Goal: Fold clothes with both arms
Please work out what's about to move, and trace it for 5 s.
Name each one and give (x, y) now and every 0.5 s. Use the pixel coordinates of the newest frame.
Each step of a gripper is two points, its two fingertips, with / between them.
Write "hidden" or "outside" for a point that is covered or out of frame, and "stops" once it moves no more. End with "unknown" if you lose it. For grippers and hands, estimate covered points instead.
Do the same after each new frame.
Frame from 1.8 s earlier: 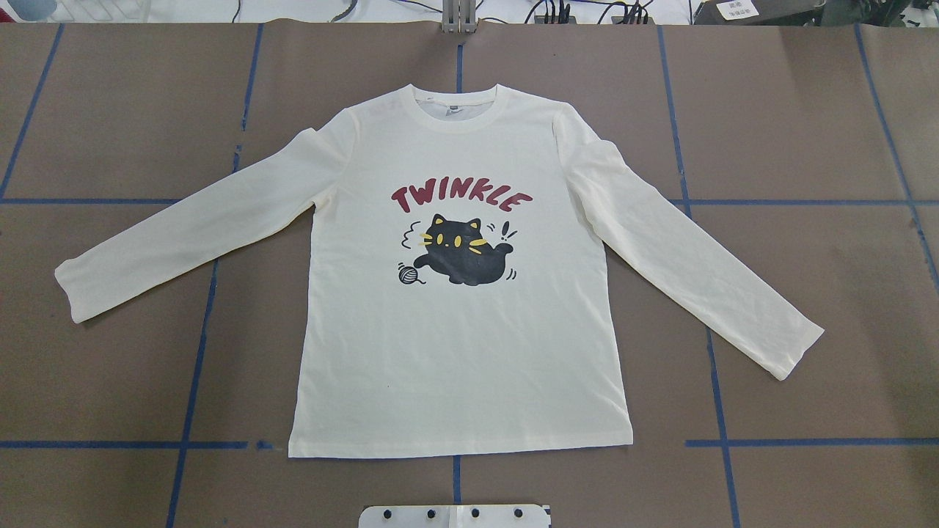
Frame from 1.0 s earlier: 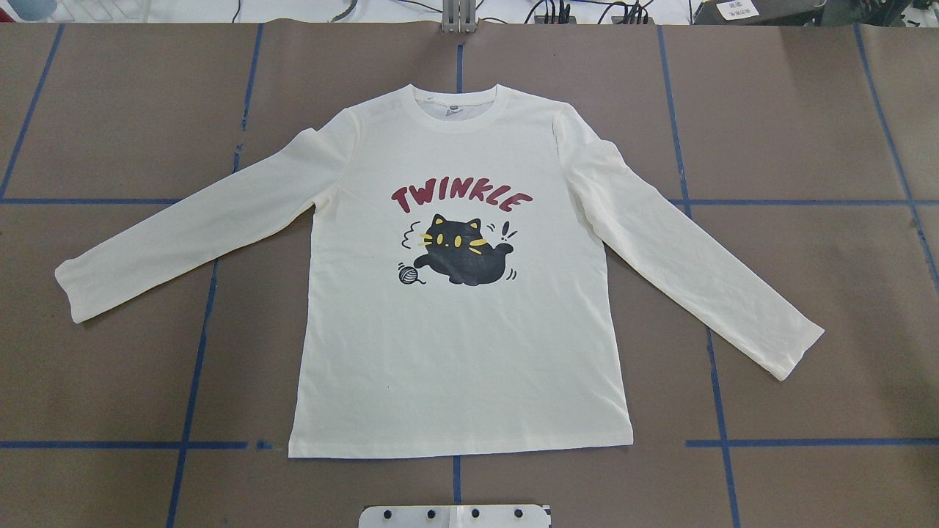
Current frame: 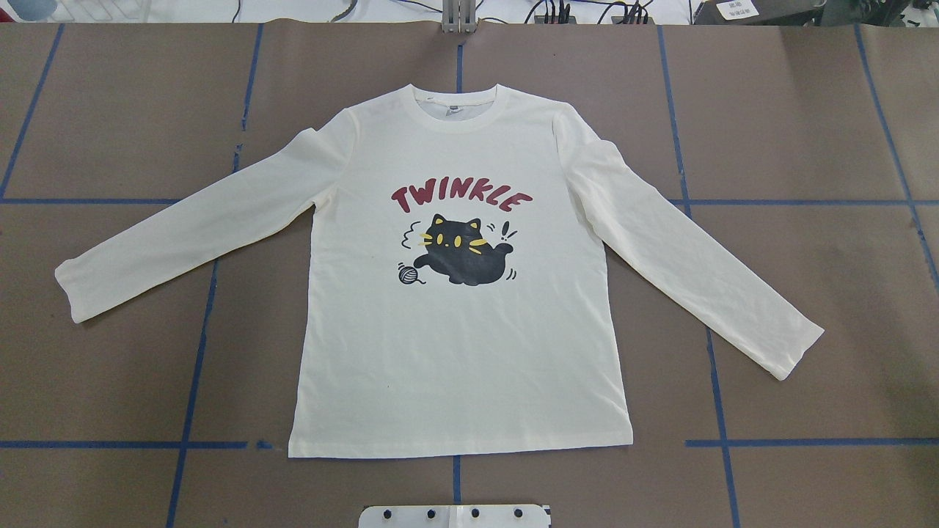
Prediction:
white long-sleeved shirt with cat print: (452, 271) (452, 271) (452, 271) (452, 271) (452, 271) (452, 271) (452, 271) (450, 271) (443, 270) (437, 270) (432, 271)
robot's right gripper: outside (899, 247)/outside (833, 288)/(868, 292) (814, 318)/(845, 319) (808, 327)/(835, 328) (806, 326)/(822, 327) (811, 325)/(811, 325) (795, 314)/(795, 314) (721, 259)/(722, 259) (571, 164)/(572, 164) (439, 145)/(440, 145)

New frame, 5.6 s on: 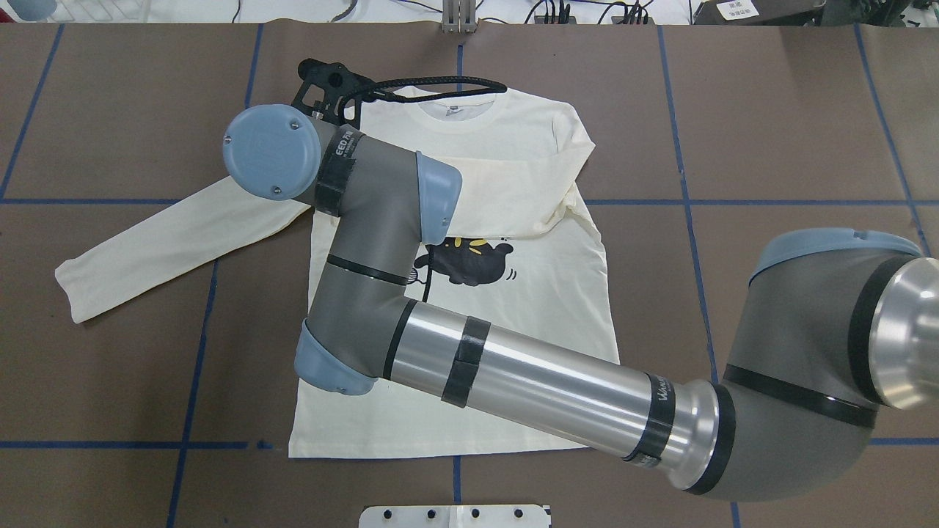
robot's left gripper: outside outside outside outside/(7, 186) (6, 211)/(40, 251) (38, 283)/(73, 322) (55, 306)/(86, 340) (63, 309)/(85, 333) (63, 304)/(85, 327) (75, 306)/(88, 319) (101, 275)/(101, 275)
robot's right gripper: (345, 158)/(347, 159) (303, 139)/(342, 155) (365, 119)/(421, 139) (545, 113)/(606, 119) (733, 158)/(793, 150) (872, 211)/(927, 201) (896, 215)/outside stops

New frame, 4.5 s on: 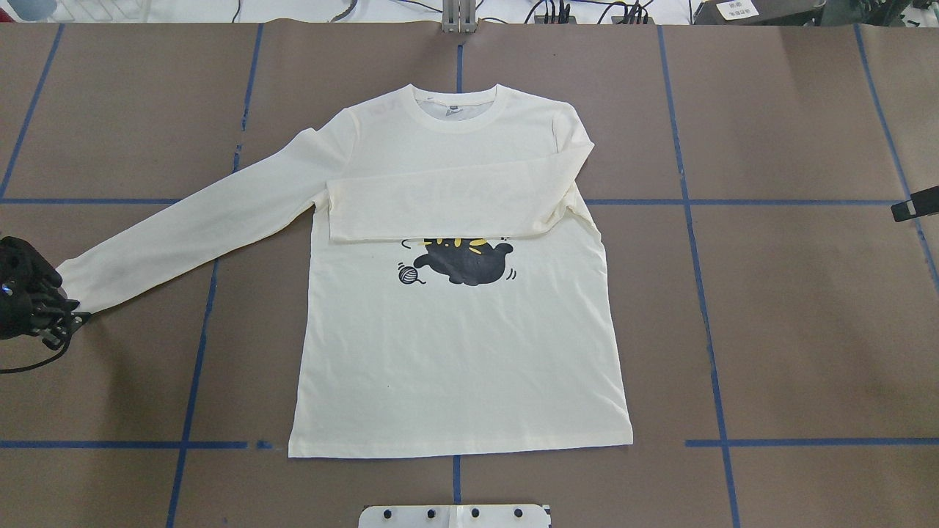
white long-sleeved shirt with cat print: (425, 273) (428, 273) (436, 273) (445, 273) (454, 275) stops
robot's left gripper: (74, 306)/(88, 320) (99, 282)/(99, 282) (137, 191)/(137, 192) (236, 110)/(237, 110) (400, 104)/(401, 104) (495, 158)/(496, 158) (533, 192)/(534, 192) (545, 197)/(570, 199) (509, 189)/(568, 199) (393, 177)/(450, 202) (318, 143)/(372, 174)
robot's right gripper: (897, 214)/outside (896, 214)/outside (896, 214)/outside (897, 215)/outside (896, 214)/outside (897, 215)/outside (898, 216)/outside (895, 212)/outside (874, 185)/(927, 176) (780, 149)/(833, 138) (638, 147)/(698, 135)

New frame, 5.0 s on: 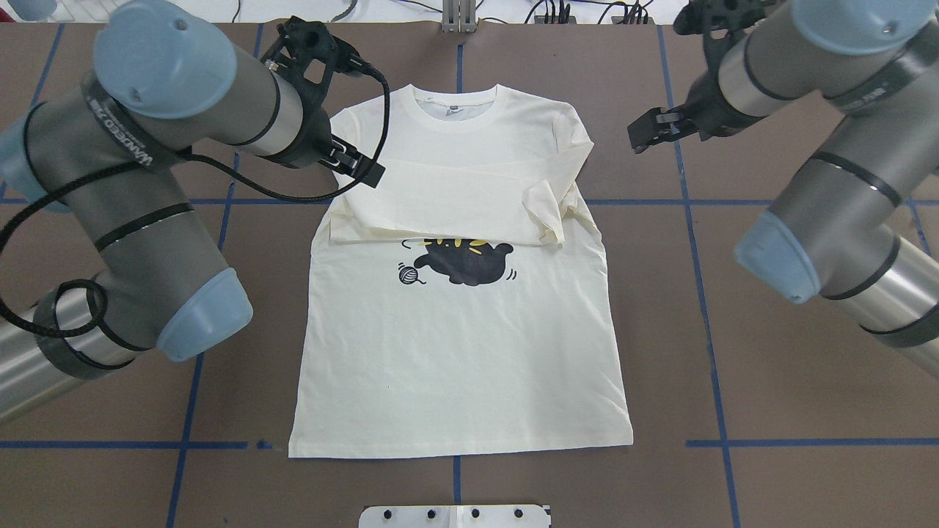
robot's left gripper: (315, 142)/(368, 173) (230, 104)/(278, 142) (218, 103)/(266, 140) (218, 108)/(267, 143) (218, 110)/(266, 144) (218, 110)/(267, 144) (221, 111)/(271, 143) (230, 117)/(280, 147) (255, 176)/(306, 194) (268, 262)/(322, 272) (275, 377)/(327, 373)
robot's right gripper: (633, 148)/(693, 136) (530, 149)/(588, 141) (495, 162)/(546, 151) (516, 194)/(559, 173) (529, 214)/(570, 190) (547, 214)/(586, 188) (606, 193)/(644, 161) (611, 190)/(657, 156) (605, 217)/(665, 204) (599, 305)/(655, 316) (624, 363)/(670, 384)

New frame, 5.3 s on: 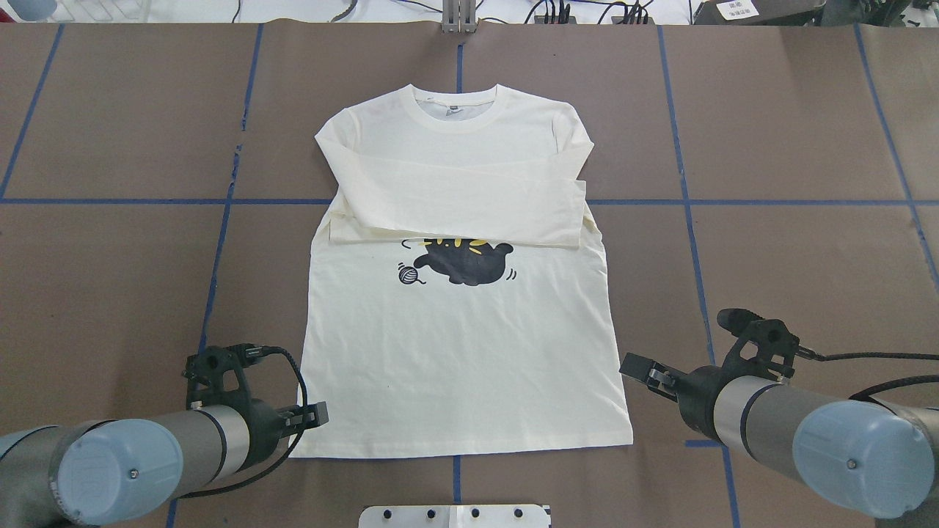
robot's left gripper: (288, 416)/(323, 409) (285, 436)/(319, 429) (288, 443)/(318, 437) (297, 443)/(310, 440) (297, 445)/(311, 442) (305, 444)/(307, 444) (312, 444)/(313, 443) (320, 445)/(322, 444) stops
robot's right gripper: (626, 365)/(674, 389) (626, 364)/(675, 388) (624, 366)/(675, 390) (623, 368)/(674, 392) (623, 369)/(673, 393) (621, 371)/(673, 395) (611, 392)/(656, 416) (600, 417)/(634, 437) (617, 428)/(652, 447) (625, 436)/(653, 451) (632, 446)/(634, 447)

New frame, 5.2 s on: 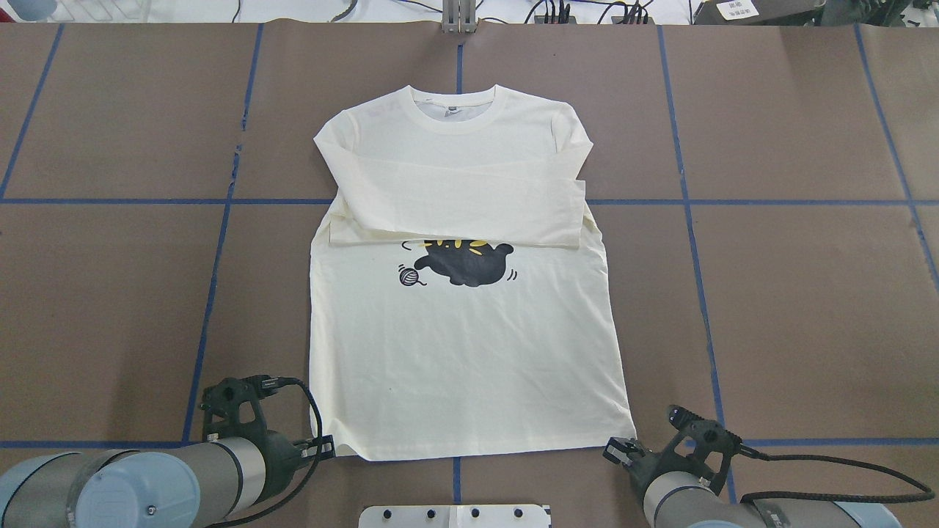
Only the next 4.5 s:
white long-sleeved shirt with cat print: (461, 279) (462, 317) (460, 365) (455, 351) (449, 283) stops
robot's left gripper: (321, 445)/(323, 445) (328, 456)/(330, 455) (282, 503)/(285, 502) (274, 418)/(276, 418) (260, 274)/(262, 274) (297, 229)/(299, 229) (305, 214)/(306, 214) (305, 216)/(307, 216) (306, 214)/(310, 214) (277, 211)/(321, 218)
robot's right gripper: (633, 445)/(633, 445) (641, 442)/(641, 442) (685, 490)/(685, 490) (677, 426)/(677, 426) (641, 307)/(641, 307) (617, 228)/(617, 228) (608, 207)/(608, 207) (607, 210)/(607, 210) (604, 211)/(606, 212) (574, 200)/(617, 215)

